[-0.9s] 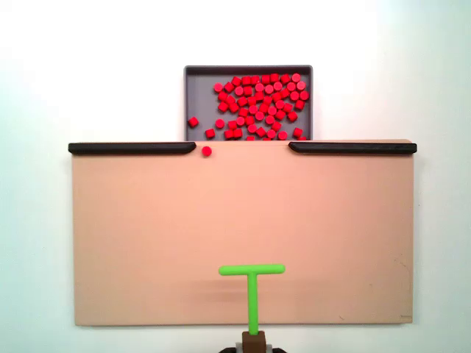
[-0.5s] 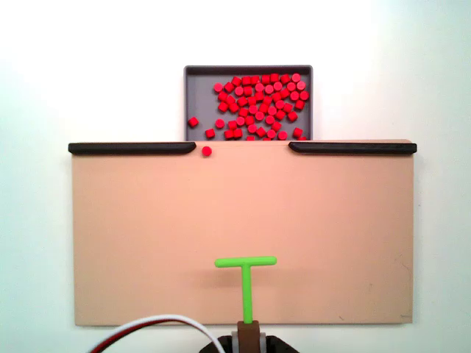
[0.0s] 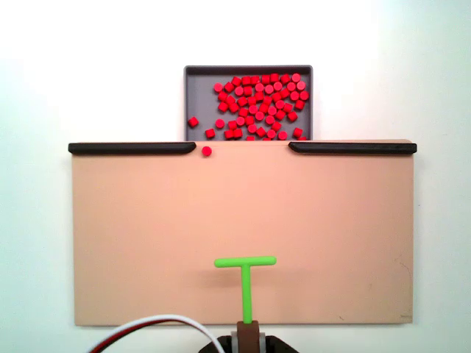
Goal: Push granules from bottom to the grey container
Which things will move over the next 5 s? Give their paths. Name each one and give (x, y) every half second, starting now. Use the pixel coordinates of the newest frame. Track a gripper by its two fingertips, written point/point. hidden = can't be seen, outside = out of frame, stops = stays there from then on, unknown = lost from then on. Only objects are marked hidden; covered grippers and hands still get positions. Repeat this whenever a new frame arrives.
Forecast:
green T-shaped pusher with brown handle: (247, 298) (249, 298) (245, 298) (239, 298) (235, 288) (233, 271) (230, 254) (229, 243) (227, 227) (224, 212) (223, 205)
robot gripper: (233, 338)/(263, 338) (234, 337)/(264, 338) (230, 337)/(261, 338) (225, 337)/(255, 338) (221, 325)/(251, 326) (219, 306)/(247, 307) (216, 287)/(244, 288) (215, 274)/(242, 275) (212, 257)/(239, 259) (209, 241)/(235, 243) (209, 233)/(235, 235)

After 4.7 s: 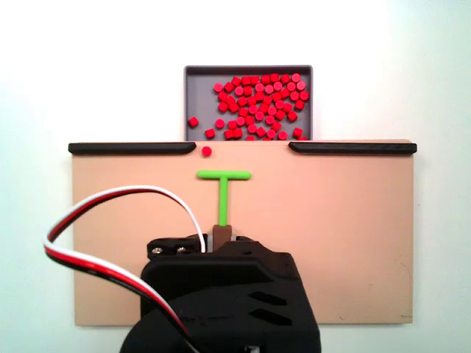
green T-shaped pusher with brown handle: (223, 207) (223, 203) (222, 199) (223, 191) (224, 185) (227, 176) (234, 162) (237, 187) (239, 222) (242, 257) (246, 294)
red cylindrical granule: (207, 152) (207, 152) (207, 152) (210, 140) (219, 114) stops
red cylindrical granule: (193, 121) (193, 121) (193, 121) (194, 119) (197, 113) (200, 100) stops
robot gripper: (209, 236)/(235, 238) (209, 232)/(234, 233) (208, 227)/(234, 229) (209, 219)/(235, 221) (210, 213)/(236, 215) (213, 204)/(239, 206) (221, 189)/(247, 190) (224, 219)/(252, 220) (225, 261)/(255, 262) (227, 301)/(259, 301) (230, 336)/(262, 337)

